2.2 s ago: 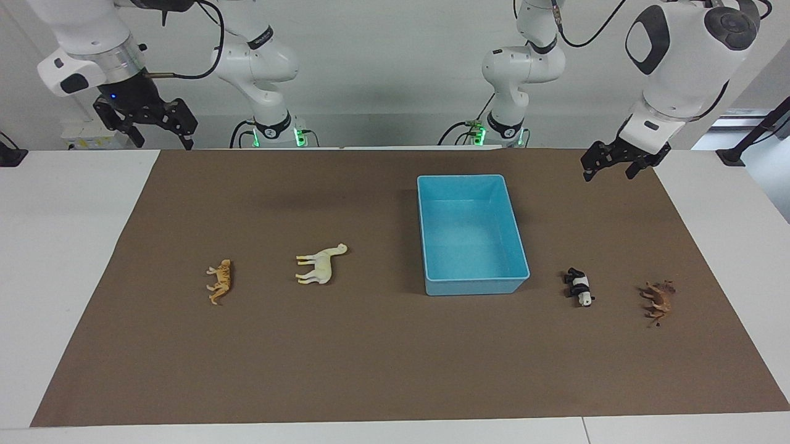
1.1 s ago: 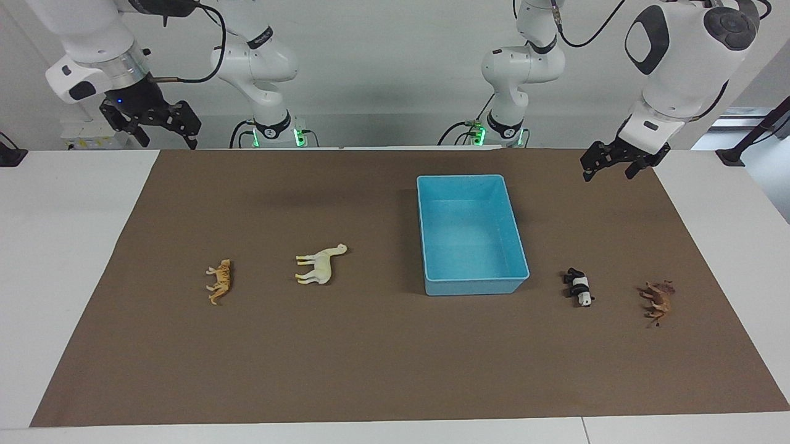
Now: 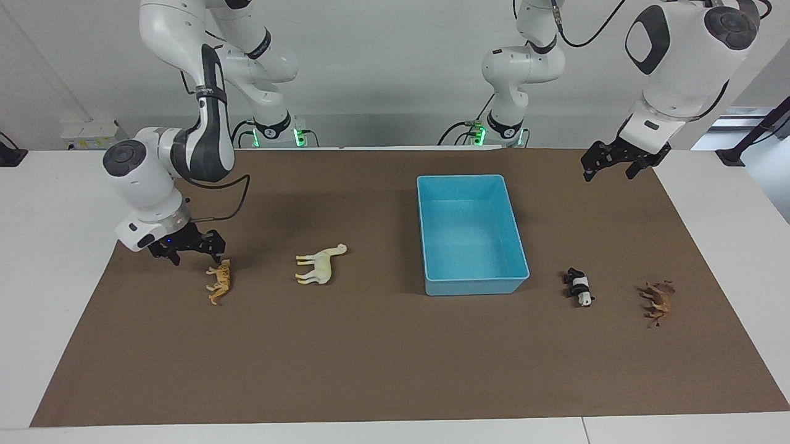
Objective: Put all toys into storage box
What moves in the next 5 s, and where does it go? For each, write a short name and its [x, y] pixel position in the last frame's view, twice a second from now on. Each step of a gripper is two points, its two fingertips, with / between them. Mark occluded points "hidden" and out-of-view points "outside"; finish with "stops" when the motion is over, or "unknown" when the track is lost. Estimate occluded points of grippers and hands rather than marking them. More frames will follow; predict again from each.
orange toy tiger: [221, 281] [221, 281] [221, 281] [218, 282] [214, 284] [189, 257] [172, 226] [186, 197] [235, 189] [337, 176] [438, 190]
black and white toy panda: [579, 287] [579, 287] [579, 287] [579, 287] [580, 287] [586, 278] [565, 261] [484, 233] [453, 238] stops
robot's left gripper: [590, 178]/[629, 175] [600, 198]/[640, 195] [595, 270]/[629, 266] [574, 284]/[605, 280] [566, 286]/[594, 282] [571, 285]/[585, 283] [574, 251]/[587, 248] [475, 226]/[488, 222] [474, 222]/[505, 213] [602, 237]/[638, 230] [657, 279]/[694, 271]
robot's right gripper: [178, 263]/[216, 260] [192, 282]/[229, 277] [197, 281]/[233, 277] [206, 282]/[232, 279] [212, 284]/[225, 282] [192, 270]/[205, 269] [168, 221]/[184, 219] [185, 194]/[202, 192] [229, 187]/[245, 187] [343, 169]/[357, 169] [441, 194]/[455, 194]

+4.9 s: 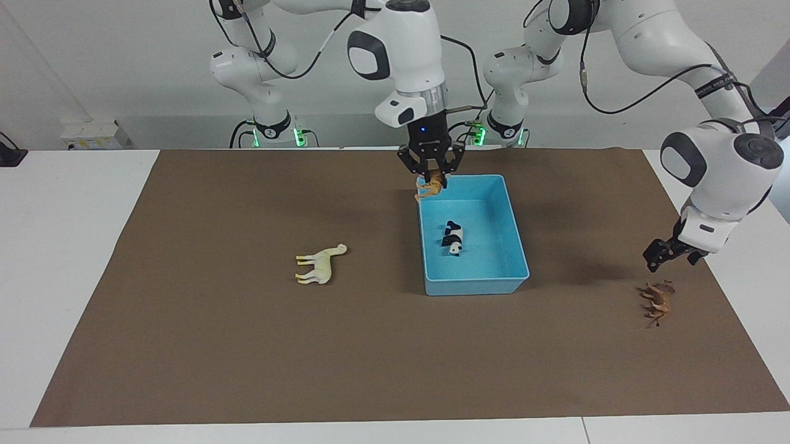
orange toy tiger: [430, 187] [470, 212] [490, 268] stops
cream toy llama: [321, 264] [321, 264] [321, 264] [321, 264] [321, 264] [321, 264] [321, 264] [319, 265] [311, 262] [386, 199] [465, 204]
brown toy lion: [658, 301] [658, 301] [658, 301] [658, 301] [644, 294] [618, 280] [521, 222] [479, 235] stops
robot's left gripper: [655, 268]/[692, 261] [655, 300]/[689, 293] [643, 304]/[678, 299] [645, 303]/[679, 300] [653, 304]/[666, 302] [615, 284]/[625, 280] [516, 229]/[526, 223] [478, 225]/[497, 213] [508, 210]/[537, 197] [572, 184]/[607, 178] [576, 181]/[612, 176]
robot's right gripper: [430, 187]/[443, 187] [462, 201]/[480, 200] [418, 191]/[456, 198] [325, 240]/[364, 248] [289, 261]/[325, 263] [305, 271]/[339, 270] [306, 273]/[340, 272] [313, 277]/[339, 276] [308, 273]/[326, 273] [381, 210]/[403, 210] [470, 212]/[491, 209]

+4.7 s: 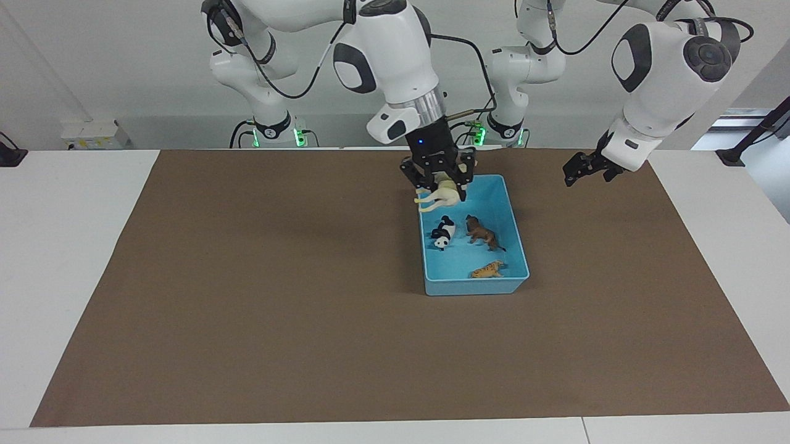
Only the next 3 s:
cream toy llama: [443, 191] [479, 213] [483, 245] stops
robot's left gripper: [571, 183]/[606, 178] [580, 180]/[616, 177] [578, 180]/[615, 177] [583, 182]/[619, 179] stops
robot's right gripper: [439, 202]/[461, 200] [479, 218]/[501, 216] [457, 215]/[497, 214] [338, 232]/[384, 235] [242, 253]/[290, 253] [171, 220]/[222, 214] [120, 163]/[169, 158]

